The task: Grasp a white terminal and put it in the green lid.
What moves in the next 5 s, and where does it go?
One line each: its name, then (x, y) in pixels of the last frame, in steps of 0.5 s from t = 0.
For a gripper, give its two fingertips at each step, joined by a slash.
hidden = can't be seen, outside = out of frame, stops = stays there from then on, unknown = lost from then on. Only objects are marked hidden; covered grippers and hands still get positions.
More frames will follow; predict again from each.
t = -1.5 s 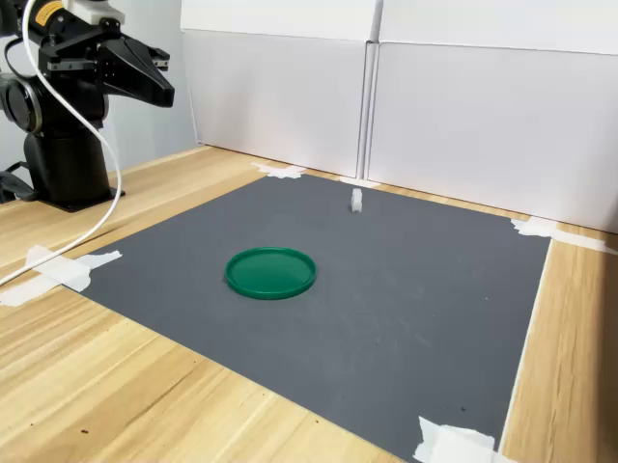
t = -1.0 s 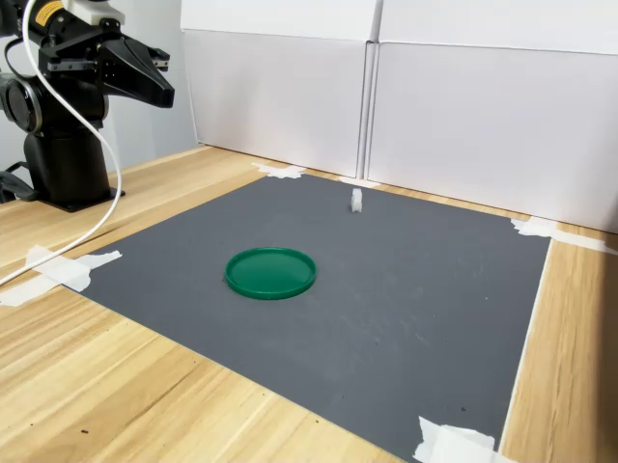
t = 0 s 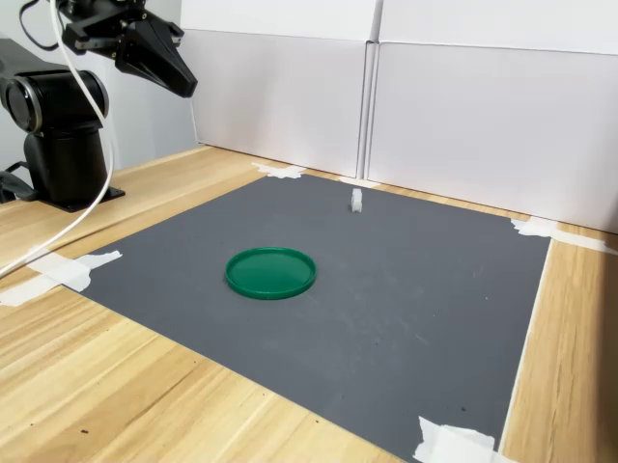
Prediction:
black robot gripper: (190, 91)/(194, 88) (242, 89)/(239, 88) (294, 87)/(283, 88) (341, 85)/(322, 87) (366, 83)/(338, 81) (363, 122)/(340, 113) (361, 160)/(342, 146) (363, 184)/(347, 167) (367, 204)/(351, 186) (365, 205)/(353, 193) (362, 207)/(354, 201)

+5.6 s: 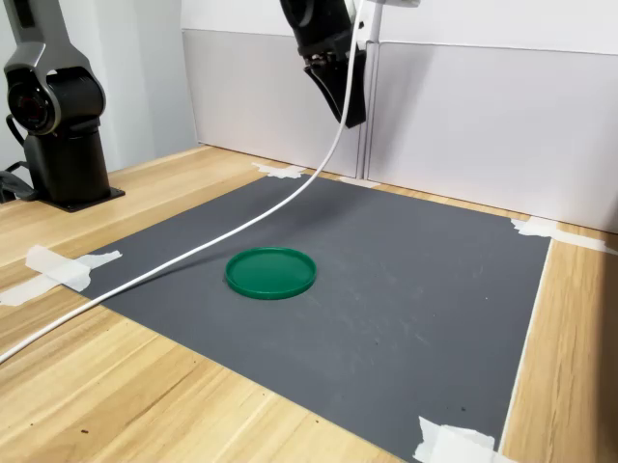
white terminal block: (351, 117) (332, 116) (313, 116) (294, 116) (288, 153) (282, 190) (276, 216) (270, 234) (251, 282) (217, 307) (217, 307)
black robot gripper: (357, 124)/(348, 121) (339, 124)/(328, 120) (321, 124)/(308, 119) (303, 123)/(289, 119) (296, 162)/(282, 155) (290, 201)/(276, 191) (283, 229)/(269, 216) (277, 248)/(263, 232) (283, 252)/(264, 233) (300, 234)/(280, 219) (240, 215)/(240, 207)

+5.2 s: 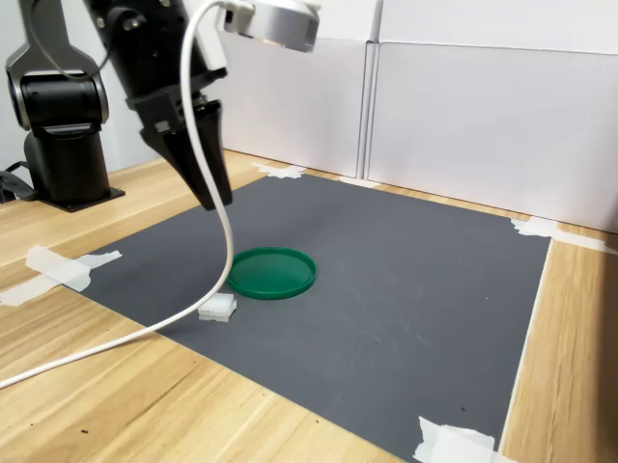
black robot gripper: (216, 207)/(224, 203) (168, 167)/(179, 163) (143, 124)/(155, 120) (117, 111)/(134, 105) (115, 139)/(134, 126) (169, 195)/(178, 169) (200, 251)/(206, 214) (200, 297)/(212, 253) (201, 325)/(216, 277) (208, 327)/(222, 284) (210, 331)/(224, 290)

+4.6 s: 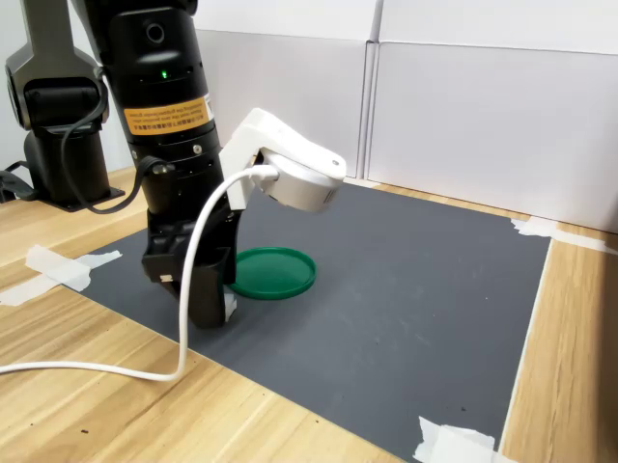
white terminal block: (217, 307) (217, 307) (216, 305) (212, 287) (218, 230) (251, 224) (263, 241) (261, 255) (260, 259) (259, 263) (259, 264)
black robot gripper: (210, 326)/(223, 285) (210, 333)/(224, 291) (212, 325)/(221, 292) (211, 301)/(217, 278) (221, 243)/(222, 226) (258, 235)/(254, 220) (271, 253)/(264, 237) (269, 267)/(262, 250) (286, 197)/(276, 185) (313, 80)/(300, 74) (270, 63)/(261, 58)

